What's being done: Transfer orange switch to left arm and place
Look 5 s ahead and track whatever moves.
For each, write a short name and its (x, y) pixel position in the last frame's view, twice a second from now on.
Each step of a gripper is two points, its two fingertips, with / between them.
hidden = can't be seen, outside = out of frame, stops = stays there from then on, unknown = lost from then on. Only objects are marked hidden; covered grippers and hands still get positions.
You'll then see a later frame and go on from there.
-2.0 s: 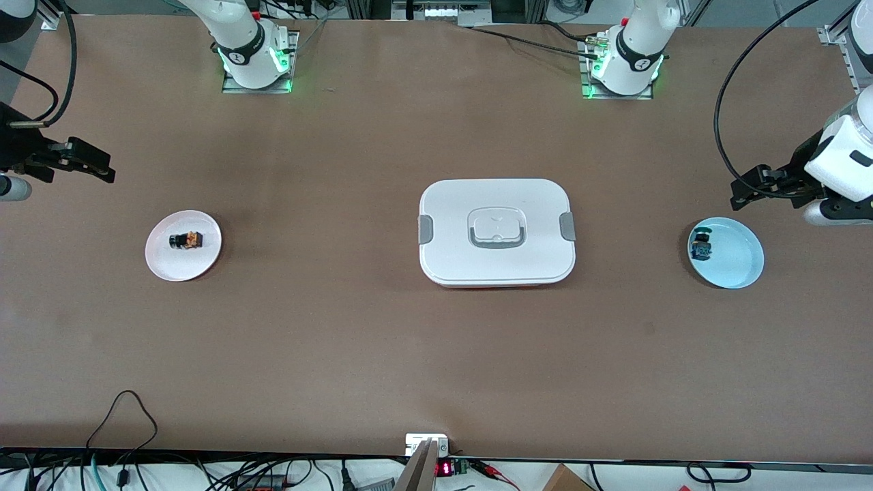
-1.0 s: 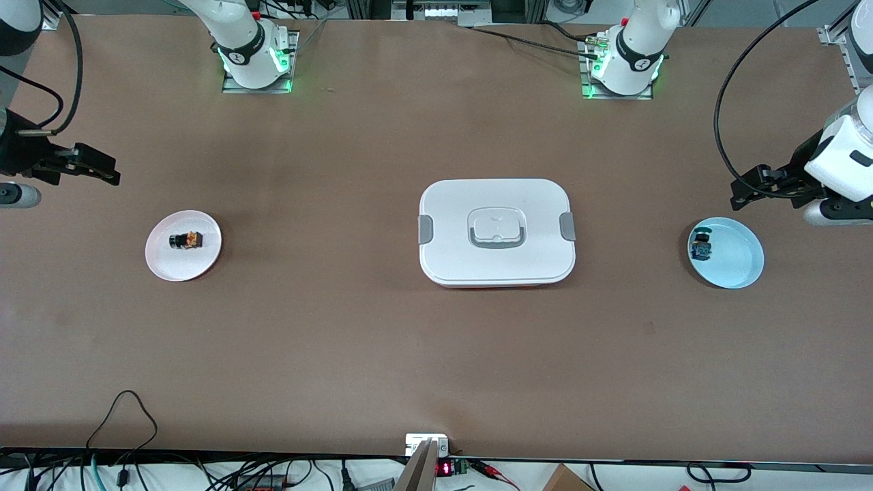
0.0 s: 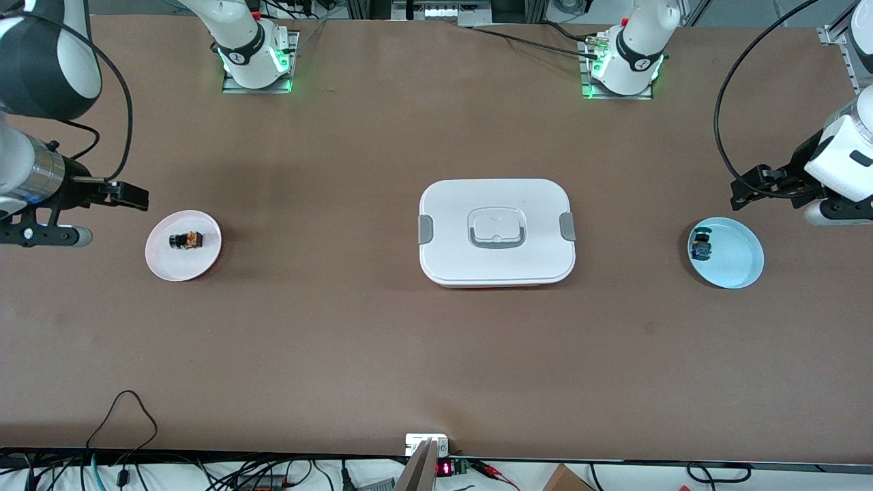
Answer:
orange and black switch: (186, 240) (186, 240) (186, 240) (186, 240) (186, 240) (186, 240) (186, 240) (186, 240) (186, 240) (178, 243) (165, 248)
robot's right gripper: (91, 203)/(144, 206) (96, 225)/(146, 228) (113, 240)/(158, 241) (140, 246)/(179, 248) (160, 245)/(196, 246) (164, 244)/(200, 243) (168, 241)/(203, 238) (167, 239)/(202, 236) (170, 239)/(198, 236) (164, 243)/(191, 239) (149, 252)/(178, 245)

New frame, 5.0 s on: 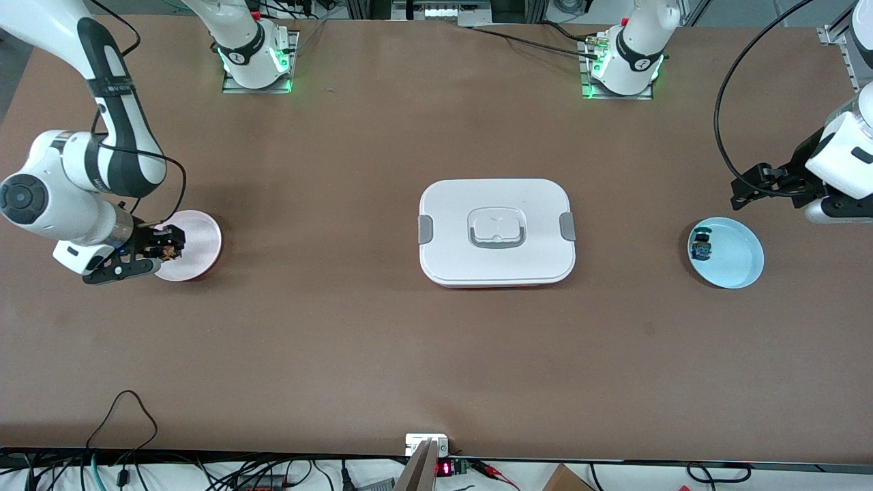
orange and black switch: (164, 248) (200, 235) (245, 217) (320, 176) (376, 144) (408, 128) (425, 132) (447, 131) (452, 130) stops
robot's left gripper: (734, 205)/(790, 203) (723, 202)/(777, 201) (687, 150)/(711, 156) (663, 164)/(651, 166) (610, 168)/(597, 169) (518, 170)/(512, 169) (465, 125)/(469, 129) (439, 94)/(449, 105) (448, 105)/(457, 114) (449, 112)/(454, 117) (449, 114)/(453, 120)
robot's right gripper: (149, 252)/(179, 245) (173, 256)/(205, 244) (225, 233)/(249, 207) (335, 186)/(346, 147) (389, 158)/(389, 114) (425, 143)/(421, 97) (440, 153)/(438, 107) (462, 151)/(463, 105) (465, 150)/(467, 104) stops

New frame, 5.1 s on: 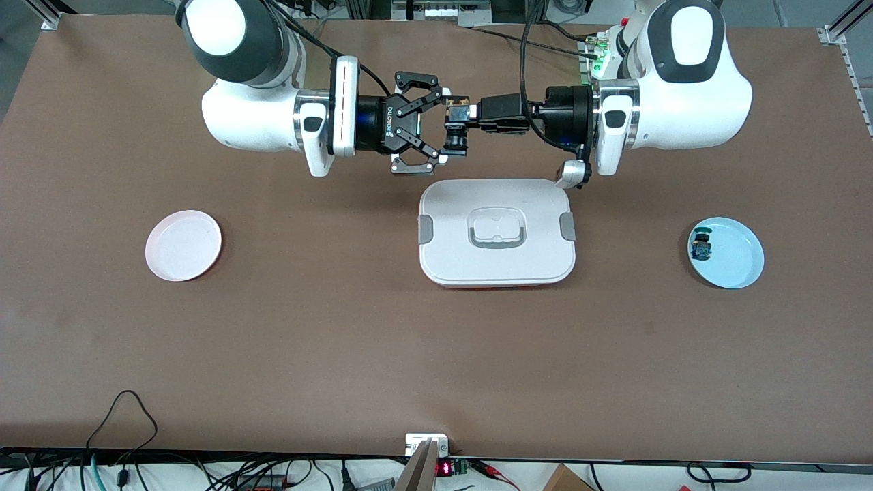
orange and black switch: (456, 128) (478, 138) (571, 164) (649, 171) (681, 174) (711, 179) (729, 195) (743, 211) (740, 230) (737, 250) (733, 256)
robot's left gripper: (450, 114)/(454, 121) (468, 130)/(471, 136) (571, 159)/(578, 163) (640, 164)/(653, 166) (664, 163)/(681, 165) (703, 169)/(722, 172) (732, 176)/(755, 177) (731, 208)/(751, 209) (724, 234)/(742, 233) (726, 247)/(743, 247) (724, 255)/(741, 256)
robot's right gripper: (468, 149)/(470, 102) (458, 161)/(461, 100) (428, 184)/(434, 124) (359, 199)/(359, 140) (314, 208)/(314, 153) (304, 195)/(305, 144) (255, 198)/(272, 166) (196, 197)/(237, 186) (116, 183)/(170, 182) (75, 186)/(129, 184) (89, 173)/(141, 171)

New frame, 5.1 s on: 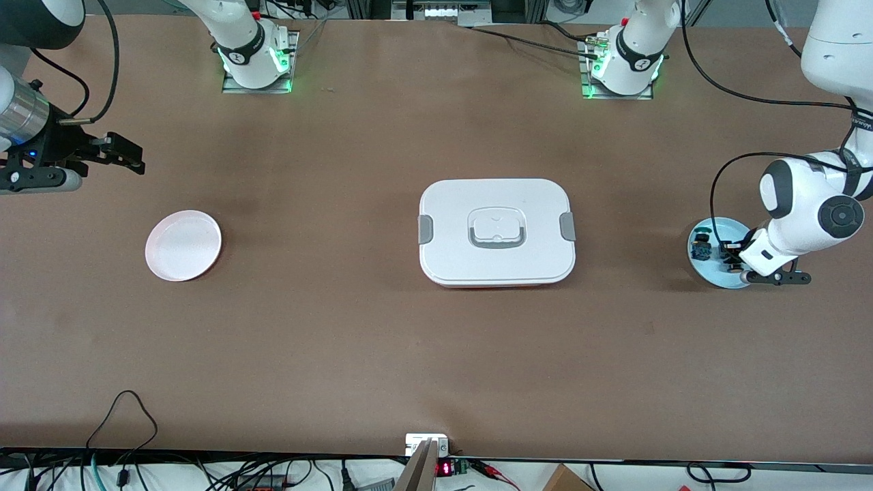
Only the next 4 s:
robot's left gripper: (723, 255)/(742, 256) (723, 254)/(762, 255) (747, 237)/(798, 240) (773, 186)/(830, 188) (769, 180)/(825, 184) (766, 182)/(822, 186) (763, 174)/(818, 174) (764, 182)/(821, 181) (773, 180)/(830, 179)
robot's right gripper: (88, 172)/(140, 170) (86, 180)/(138, 178) (75, 183)/(129, 182) stops

